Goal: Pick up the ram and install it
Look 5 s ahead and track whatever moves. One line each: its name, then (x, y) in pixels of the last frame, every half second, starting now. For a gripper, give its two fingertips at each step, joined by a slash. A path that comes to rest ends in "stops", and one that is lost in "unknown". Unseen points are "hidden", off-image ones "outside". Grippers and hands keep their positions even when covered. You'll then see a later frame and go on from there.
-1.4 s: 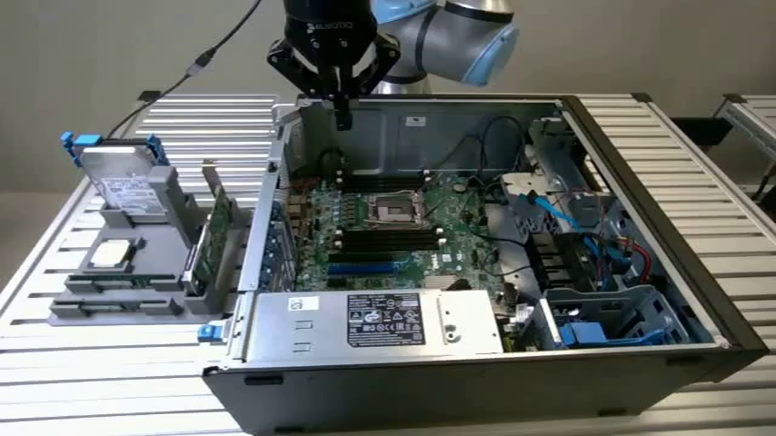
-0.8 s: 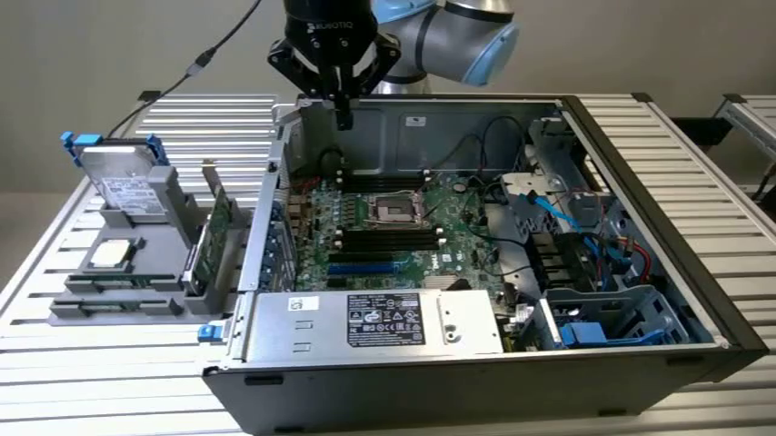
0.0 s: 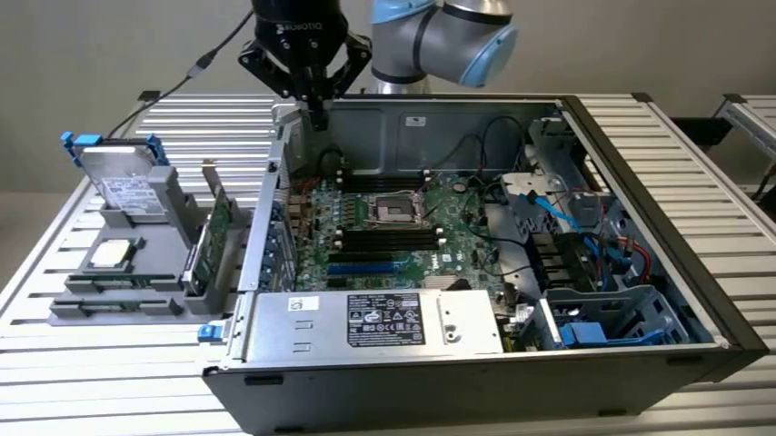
gripper: (320, 125)/(320, 125) (298, 127)/(298, 127) (276, 131)/(276, 131) (259, 133)/(258, 133) (248, 138)/(247, 138) (241, 144)/(241, 144) (232, 148)/(232, 148) (220, 150)/(220, 150) (207, 152)/(207, 152) (194, 155)/(194, 154) (180, 156)/(180, 156)

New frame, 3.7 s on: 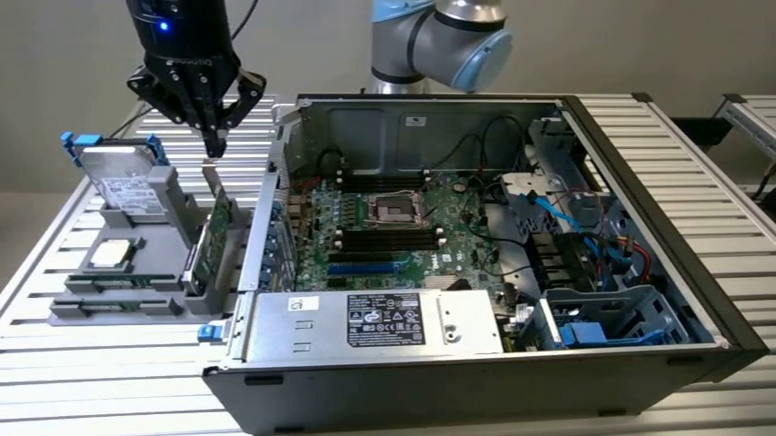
gripper: (215, 151)/(215, 151) (202, 153)/(202, 153) (189, 155)/(188, 155) (175, 157)/(175, 157) (161, 160)/(161, 160) (143, 163)/(143, 163) (134, 167)/(134, 167) (125, 172)/(125, 172) (117, 179)/(117, 179) (108, 187)/(107, 187) (97, 195)/(97, 195)

